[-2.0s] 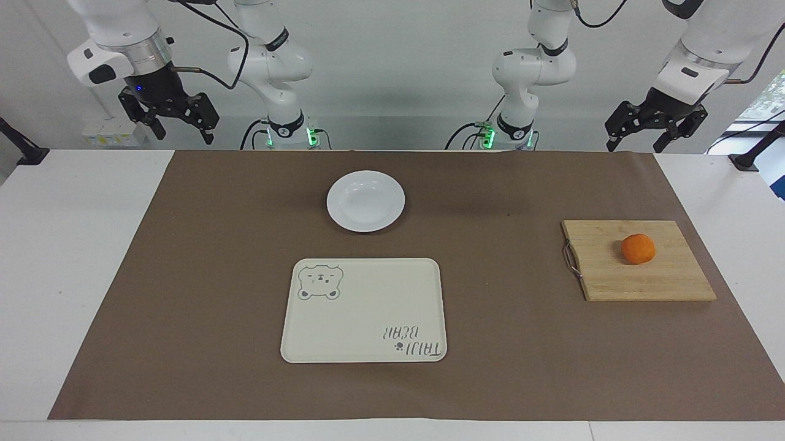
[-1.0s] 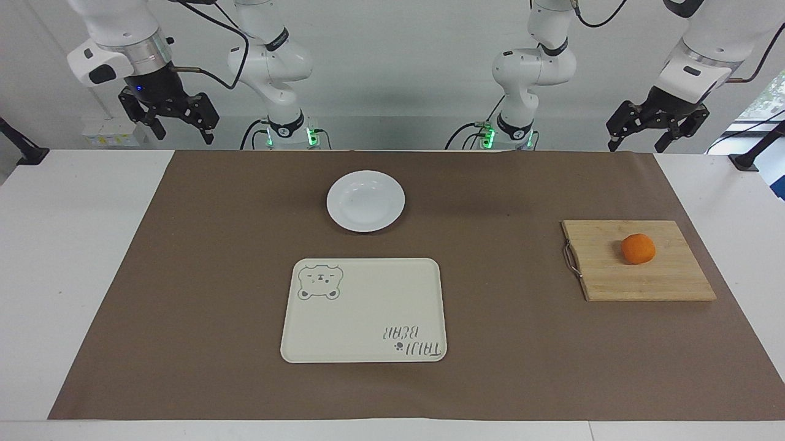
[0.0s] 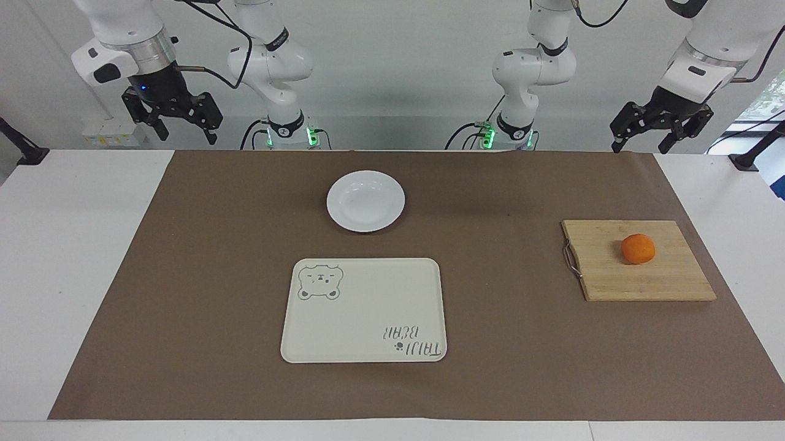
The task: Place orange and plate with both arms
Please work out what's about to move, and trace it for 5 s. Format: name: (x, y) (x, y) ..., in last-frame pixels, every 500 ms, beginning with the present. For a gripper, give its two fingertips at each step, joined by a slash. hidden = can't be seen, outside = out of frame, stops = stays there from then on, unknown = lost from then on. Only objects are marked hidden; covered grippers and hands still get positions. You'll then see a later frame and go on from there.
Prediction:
orange: (638, 249) (638, 249) (638, 249) (638, 249) (638, 249) (638, 249) (638, 249) (640, 249) (645, 247) (590, 241) (492, 225)
robot's left gripper: (619, 149)/(662, 149) (619, 150)/(662, 150) (619, 150)/(662, 150) (644, 162)/(686, 162) (651, 194)/(691, 194) (648, 211)/(685, 211) (641, 241)/(675, 240) (623, 254)/(655, 253) (628, 253)/(653, 251) (586, 240)/(615, 243) (472, 226)/(500, 231)

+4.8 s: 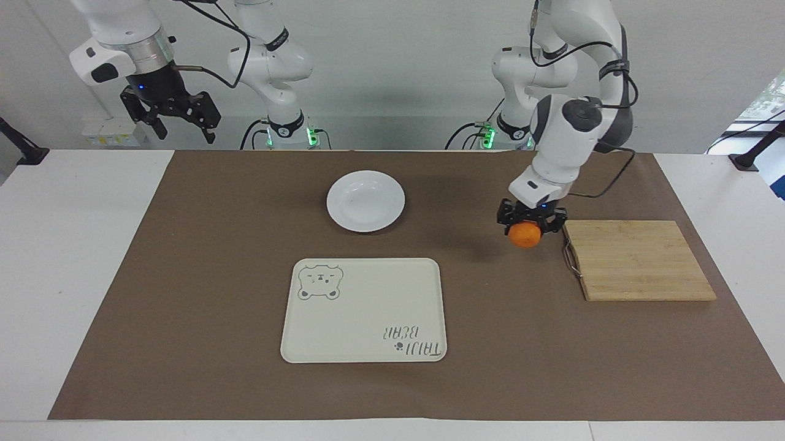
orange: (525, 233) (421, 210) (387, 198) (373, 199) (375, 205) (378, 207) stops
robot's left gripper: (507, 234)/(536, 239) (409, 212)/(435, 218) (372, 199)/(396, 207) (358, 198)/(383, 208) (356, 198)/(385, 209) (387, 204)/(418, 212) (442, 223)/(476, 228) (520, 238)/(558, 242) (584, 213)/(626, 215) (605, 183)/(651, 186) (624, 177)/(669, 177)
robot's right gripper: (165, 135)/(210, 140) (165, 135)/(210, 140) (165, 135)/(210, 140) (165, 135)/(210, 140) (165, 136)/(210, 140) (165, 135)/(210, 140) (173, 137)/(217, 140) (192, 160)/(234, 157) (241, 186)/(278, 178) (278, 204)/(306, 191) (300, 209)/(323, 195)

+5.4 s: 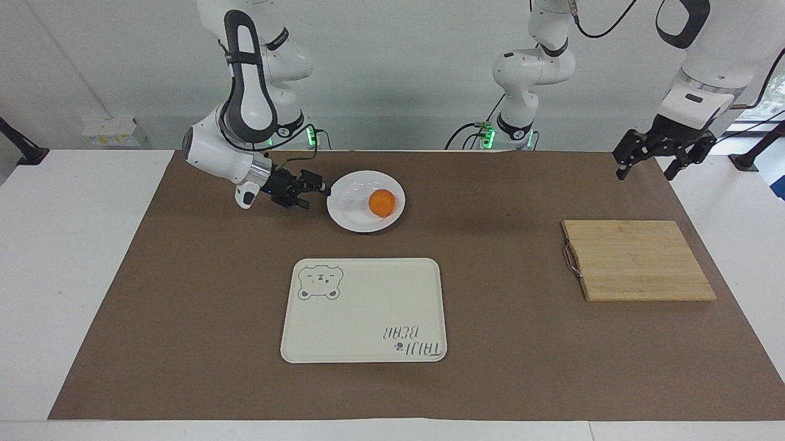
orange: (381, 203) (381, 203) (381, 203) (382, 203) (385, 204) (376, 213) (393, 197) (394, 203) (397, 226) (404, 266) (401, 285)
white plate: (365, 201) (365, 201) (365, 201) (366, 201) (369, 200) (370, 201) (374, 200) (375, 207) (377, 230) (381, 270) (379, 291)
robot's right gripper: (309, 206)/(329, 194) (319, 205)/(335, 193) (325, 205)/(341, 194) (336, 205)/(350, 196) (342, 203)/(346, 201) (344, 204)/(345, 203) (348, 206)/(348, 205) (346, 213)/(347, 212) (345, 235)/(346, 234) (348, 270)/(349, 269) (345, 301)/(347, 301)

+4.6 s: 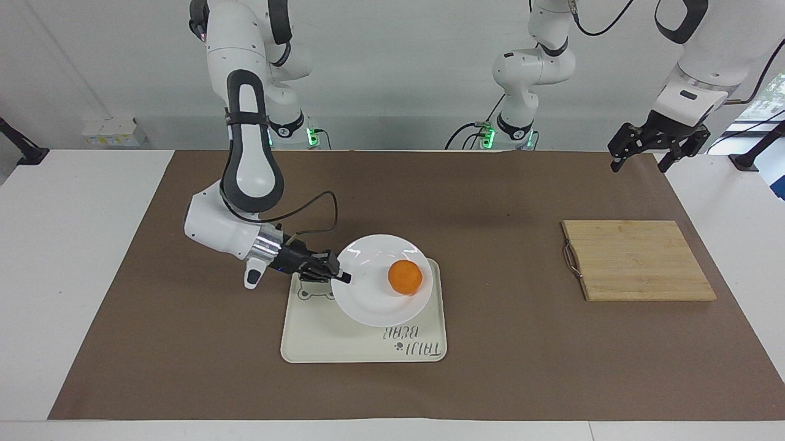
orange: (405, 277) (400, 288) (396, 296) stops
white plate: (381, 281) (378, 294) (375, 302) stops
robot's right gripper: (348, 280)/(349, 279) (345, 302)/(346, 302) (342, 302)/(343, 301) (340, 302)/(343, 300) (321, 303)/(341, 295) (296, 295)/(326, 284) (254, 264)/(291, 260) (209, 223)/(247, 223) (191, 192)/(232, 193) (181, 153)/(223, 154) (172, 145)/(213, 147)

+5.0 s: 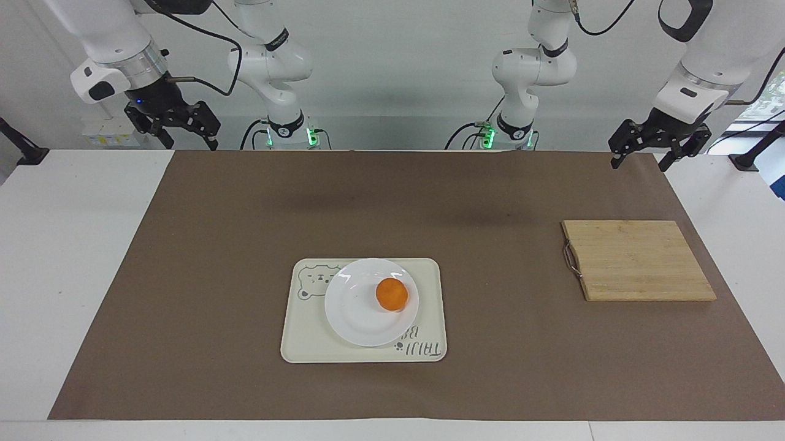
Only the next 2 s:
robot's right gripper: (172, 145)/(214, 147) (173, 145)/(216, 146) (162, 131)/(206, 134) stops

